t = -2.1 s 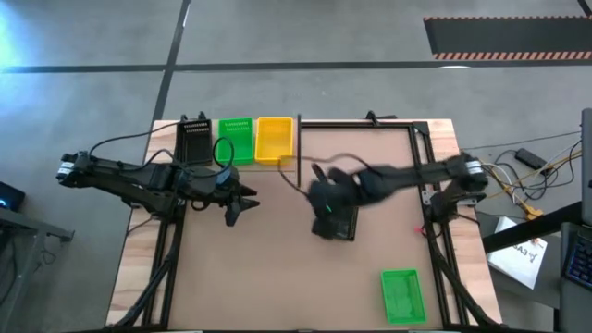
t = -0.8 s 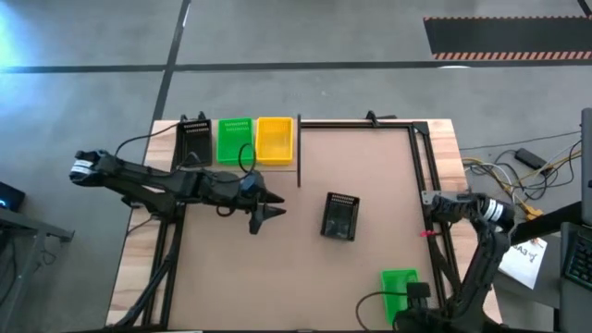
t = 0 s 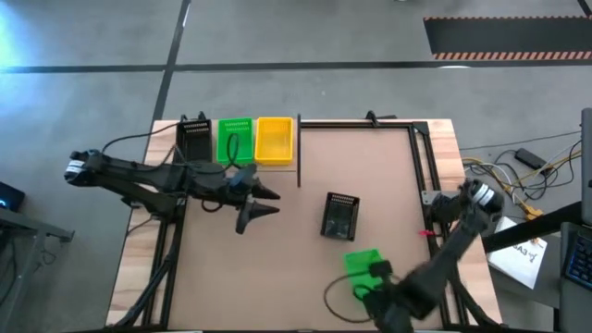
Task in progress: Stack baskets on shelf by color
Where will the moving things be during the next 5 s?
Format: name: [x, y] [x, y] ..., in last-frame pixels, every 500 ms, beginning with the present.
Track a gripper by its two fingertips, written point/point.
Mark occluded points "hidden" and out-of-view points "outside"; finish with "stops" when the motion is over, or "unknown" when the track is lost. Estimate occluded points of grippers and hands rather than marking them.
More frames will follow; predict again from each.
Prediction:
green plastic basket: [369, 277] [304, 238] [276, 224] [266, 225] [256, 227] [246, 204] [237, 160] [234, 151] [230, 142] stops
robot's left gripper: [281, 198]/[280, 209] [254, 211]/[248, 224] [263, 225]/[255, 239] [253, 234]/[251, 236] [245, 239]/[245, 239] [245, 231]/[245, 231] [244, 133]/[244, 133] [248, 122]/[248, 122] [244, 130]/[245, 130] [238, 129]/[250, 129] [272, 165]/[275, 179]
robot's right gripper: [379, 305]/[379, 305] [319, 257]/[319, 257] [287, 234]/[287, 234] [275, 235]/[275, 235] [271, 231]/[270, 230] [290, 223]/[287, 214] [316, 216]/[316, 213] [324, 210]/[324, 208] [331, 209]/[331, 207] [333, 209]/[333, 208] [359, 213]/[360, 212]

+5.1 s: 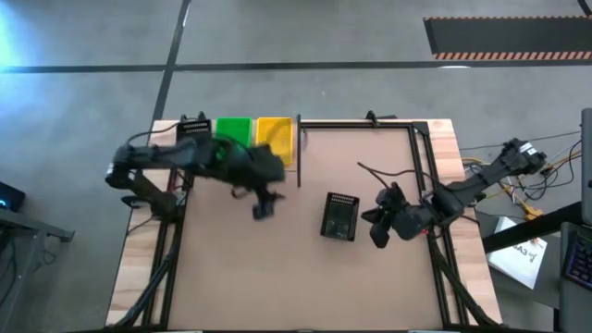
black plastic basket: [340, 216] [340, 216] [340, 216] [340, 216] [340, 216] [338, 212] [306, 192] [246, 160] [204, 139] [193, 136] [190, 139]
robot's left gripper: [283, 180]/[284, 195] [331, 224]/[330, 239] [347, 233]/[345, 244] [346, 232]/[346, 238] [340, 234]/[338, 242] [336, 234]/[335, 236] [316, 221]/[316, 221] [228, 178]/[228, 178] [202, 158]/[202, 158] [190, 161]/[190, 161] [190, 164]/[190, 164]
robot's right gripper: [361, 215]/[362, 215] [366, 232]/[366, 231] [390, 222]/[390, 221] [393, 211]/[393, 210] [395, 210]/[395, 208] [394, 210]/[394, 209] [394, 210]/[394, 209] [394, 206]/[394, 205] stops

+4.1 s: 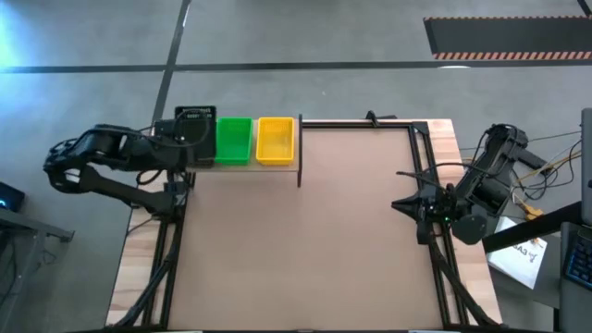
robot's left gripper: [197, 158]/[197, 158] [189, 162]/[189, 162] [191, 164]/[191, 164] [188, 159]/[189, 164] [197, 164]/[197, 164] [185, 142]/[186, 142] [178, 141]/[178, 141] [183, 140]/[184, 140] [181, 141]/[181, 141] [176, 134]/[182, 135] [176, 141]/[179, 141]

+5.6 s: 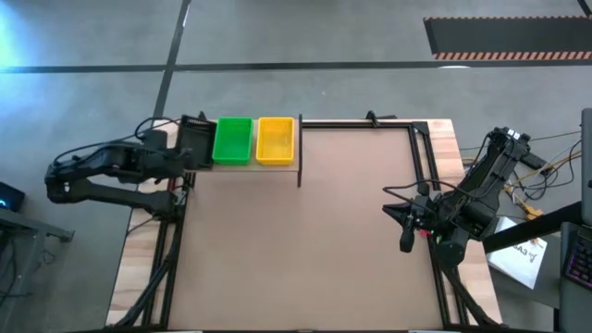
robot's left gripper: [181, 149]/[190, 150] [182, 149]/[189, 149] [177, 145]/[188, 147] [176, 143]/[187, 143] [181, 146]/[183, 146] [178, 142]/[190, 144] [203, 141]/[209, 142] [259, 159]/[259, 160] [272, 164]/[272, 165] stops
robot's right gripper: [383, 209]/[383, 208] [383, 209]/[383, 208] [383, 209]/[383, 208] [383, 209]/[383, 208] [383, 209]/[383, 208] [383, 209]/[383, 208] [383, 212]/[383, 211] [394, 200]/[394, 200] [387, 209]/[387, 209] [376, 205]/[376, 205] [377, 200]/[377, 200]

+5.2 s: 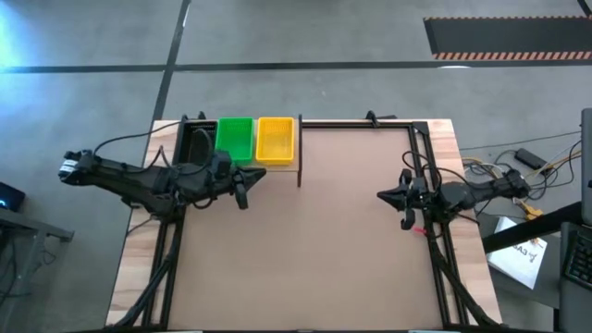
robot's left gripper: [266, 169]/[266, 170] [260, 170]/[260, 170] [237, 173]/[237, 173] [224, 191]/[224, 191] [227, 204]/[227, 204] [232, 202]/[232, 202] stops

